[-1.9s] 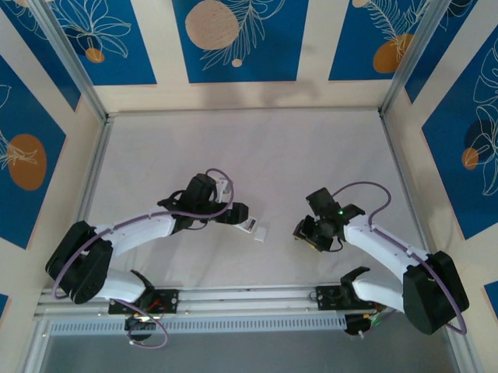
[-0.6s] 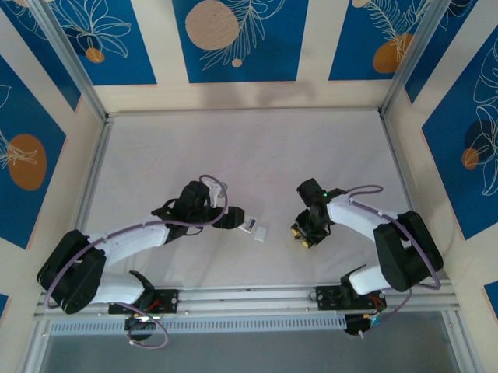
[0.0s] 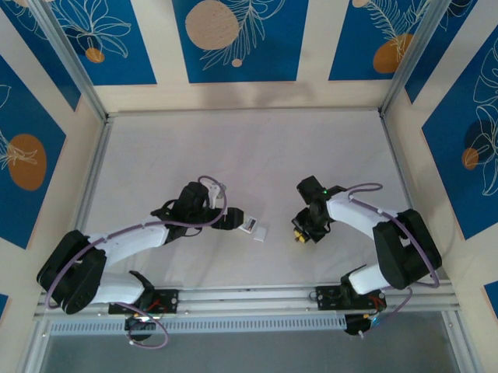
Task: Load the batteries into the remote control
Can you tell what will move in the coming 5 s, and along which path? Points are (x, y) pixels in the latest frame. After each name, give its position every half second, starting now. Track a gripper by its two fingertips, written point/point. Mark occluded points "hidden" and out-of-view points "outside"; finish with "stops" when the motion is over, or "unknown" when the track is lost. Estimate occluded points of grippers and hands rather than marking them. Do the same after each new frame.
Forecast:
black and copper battery: (300, 238) (280, 221) (251, 224) (248, 225) stops
robot's left gripper: (221, 213)/(242, 216) (212, 213)/(234, 213) (205, 224)/(225, 222) (218, 229)/(222, 228) (232, 231)/(232, 231) stops
robot's right gripper: (300, 236)/(301, 238) (280, 220)/(281, 220) (252, 216)/(253, 217) (248, 216)/(249, 217) (251, 219)/(252, 220) (250, 221)/(251, 222) (247, 223)/(251, 225) (245, 221)/(255, 224) (253, 215)/(261, 216) (252, 218)/(256, 218) (249, 220)/(255, 220)

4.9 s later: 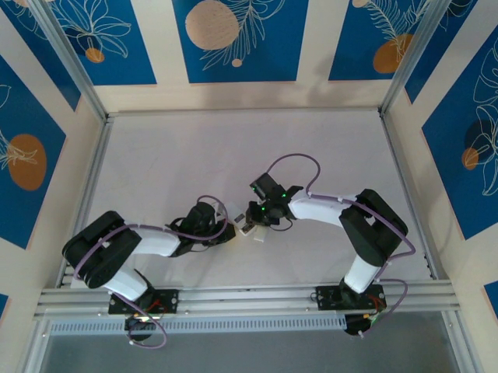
robot's left gripper: (236, 233)/(236, 233) (230, 230)/(237, 229) (238, 234)/(244, 233) stops
robot's right gripper: (249, 220)/(254, 220) (249, 216)/(256, 217) (251, 218)/(258, 219) (252, 219)/(259, 220) (252, 219)/(259, 221) (252, 220)/(259, 221) (251, 209)/(261, 211) (246, 212)/(255, 215) (243, 214)/(252, 216) (243, 214)/(252, 216) (252, 218)/(260, 220)

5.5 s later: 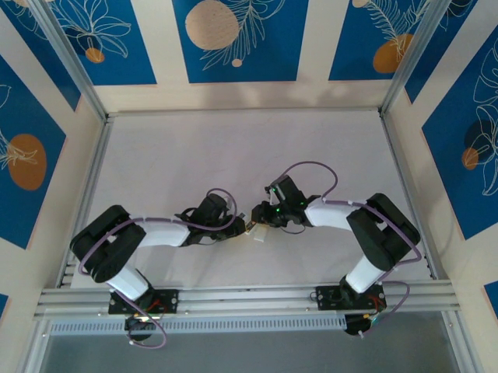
robot's right gripper: (252, 218)/(259, 219) (251, 220)/(253, 221) (250, 222)/(252, 222) (248, 221)/(249, 221) (253, 209)/(259, 210) (252, 215)/(257, 216) (250, 219)/(256, 220) (248, 220)/(253, 221) (249, 217)/(255, 218) stops

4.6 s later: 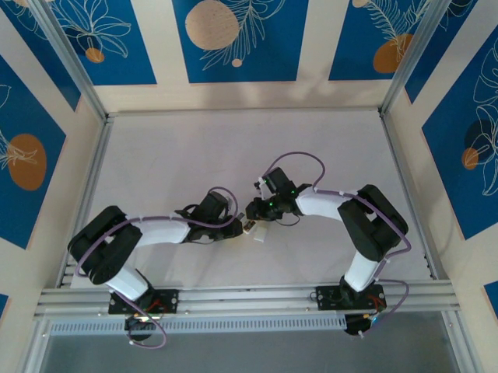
robot's left gripper: (236, 232)/(242, 231) (236, 232)/(242, 231) (236, 232)/(242, 231) (236, 232)/(243, 230) (237, 225)/(243, 225) (244, 218)/(249, 221) (245, 220)/(249, 223) (246, 222)/(251, 225) stops
robot's right gripper: (247, 216)/(253, 216) (245, 217)/(251, 217) (245, 215)/(250, 215) (247, 216)/(253, 216) (253, 217)/(259, 219) (265, 215)/(271, 218) (267, 217)/(273, 220) stops

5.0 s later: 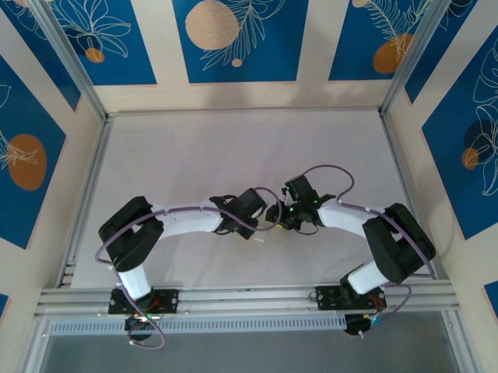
robot's left gripper: (247, 223)/(251, 227) (248, 223)/(250, 225) (250, 216)/(253, 218) (248, 219)/(251, 221) (249, 220)/(252, 221) (248, 219)/(254, 223) (247, 215)/(250, 217) (239, 231)/(239, 231) stops
robot's right gripper: (267, 219)/(273, 221) (267, 219)/(273, 221) (266, 220)/(272, 223) (266, 220)/(272, 223) (266, 221)/(272, 223) (266, 222)/(271, 224) (263, 218)/(268, 221) (252, 208)/(255, 209) (252, 212)/(254, 212) (249, 215)/(250, 215) (251, 214)/(254, 215)

